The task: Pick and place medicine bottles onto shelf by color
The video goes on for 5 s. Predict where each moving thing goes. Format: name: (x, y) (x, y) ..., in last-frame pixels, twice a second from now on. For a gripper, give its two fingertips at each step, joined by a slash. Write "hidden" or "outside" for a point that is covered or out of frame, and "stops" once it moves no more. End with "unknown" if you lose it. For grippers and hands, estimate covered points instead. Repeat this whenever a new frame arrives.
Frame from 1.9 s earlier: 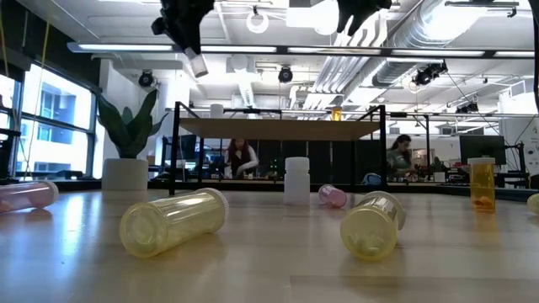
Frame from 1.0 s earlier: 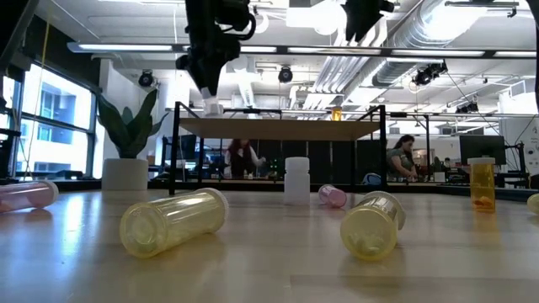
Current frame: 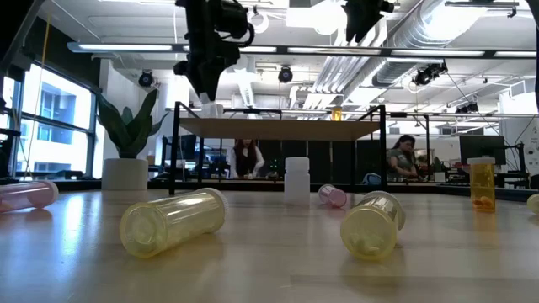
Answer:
robot's left gripper: (203, 101)/(209, 100) (204, 104)/(210, 103) (205, 105)/(214, 103) (207, 105)/(215, 103) (206, 104)/(214, 103) (207, 99)/(215, 98) (201, 70)/(208, 66) (183, 82)/(190, 78) (184, 97)/(192, 95) (189, 104)/(198, 103) (193, 104)/(202, 102)

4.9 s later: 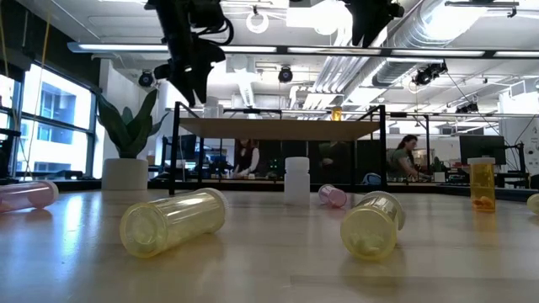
robot's left gripper: (192, 104)/(202, 102) (192, 79)/(200, 75) (196, 56)/(201, 46) (209, 47)/(209, 30) (210, 27)/(206, 7) stops
robot's right gripper: (356, 46)/(364, 49) (355, 41)/(364, 44) (377, 45)/(388, 52) (402, 48)/(419, 57) (445, 64)/(467, 72) (460, 104)/(487, 112) (461, 131)/(487, 137) (464, 155)/(489, 157) (465, 168)/(491, 169) (468, 168)/(495, 169) (472, 168)/(490, 169)

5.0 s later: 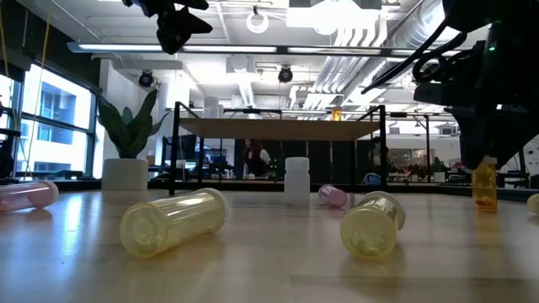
amber pill bottle: (484, 184) (473, 157) (406, 102) (382, 94) (358, 86) (344, 93) (342, 107) (344, 111) stops
robot's left gripper: (210, 29)/(207, 9) (213, 34)/(211, 16) (216, 40)/(216, 23) (215, 43)/(216, 27) (215, 43)/(216, 27) (215, 47)/(217, 32) (214, 52)/(218, 38) stops
robot's right gripper: (472, 168)/(490, 169) (461, 138)/(479, 140) (395, 89)/(408, 92) (346, 60)/(354, 63) (343, 57)/(349, 59) (345, 87)/(350, 89) (341, 99)/(345, 101) (342, 100)/(345, 102) (341, 103)/(344, 105) stops

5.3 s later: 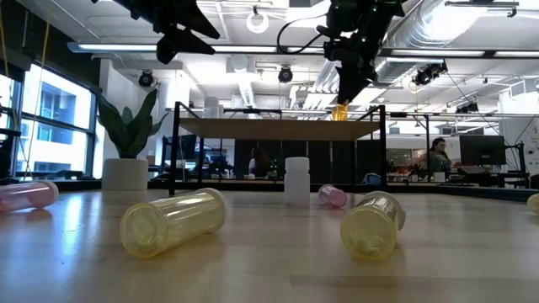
pink pill bottle: (22, 196) (22, 196) (22, 196) (22, 196) (22, 196) (22, 196) (22, 196) (22, 196) (22, 196) (21, 196) (32, 184)
robot's left gripper: (214, 52)/(218, 39) (214, 52)/(218, 39) (195, 34)/(195, 19) (126, 24)/outside (40, 16)/outside (13, 58)/outside outside/(11, 89) (7, 153)/(39, 144) outside/(35, 176) outside/(11, 212) outside
robot's right gripper: (339, 104)/(344, 106) (335, 93)/(340, 95) (335, 66)/(340, 70) (329, 45)/(336, 51) (330, 31)/(336, 40) (329, 13)/(336, 24) (331, 19)/(338, 27) (334, 29)/(340, 35) stops

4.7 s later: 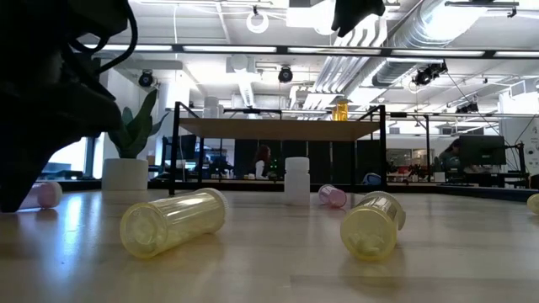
pink pill bottle: (20, 196) (41, 176) (169, 106) (254, 46) (268, 34) stops
robot's left gripper: outside/(6, 213) (4, 197)/(12, 195) (163, 125)/(168, 114) (268, 54)/(270, 43) (275, 27)/(276, 20) (272, 33)/(275, 30) (270, 37)/(273, 34) (268, 41)/(272, 38) stops
robot's right gripper: (335, 31)/(341, 37) (334, 23)/(340, 33) (329, 18)/(335, 29) (315, 11)/(320, 24) outside outside/(271, 2) (266, 9)/(263, 18) (268, 14)/(265, 23) (265, 18)/(263, 26) stops

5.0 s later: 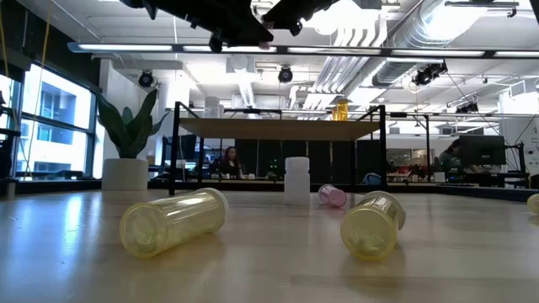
pink pill bottle: (266, 34) (269, 43) (267, 45) (258, 89) (255, 113) stops
robot's left gripper: (268, 42)/(272, 39) (251, 41)/(261, 34) (223, 27)/(234, 21) (207, 23)/(219, 18) (206, 31)/(217, 27) (206, 31)/(218, 27) (206, 31)/(218, 27) (206, 31)/(218, 27) (206, 31)/(218, 27) (205, 35)/(217, 31) (208, 37)/(220, 30)
robot's right gripper: (265, 19)/(264, 25) (267, 31)/(268, 36) (262, 36)/(265, 40) (250, 84)/(253, 86) (250, 104)/(254, 106) (251, 108)/(254, 110) (252, 109)/(255, 111) (253, 110)/(257, 113) (252, 110)/(257, 113) (254, 99)/(259, 103) (266, 75)/(271, 80)

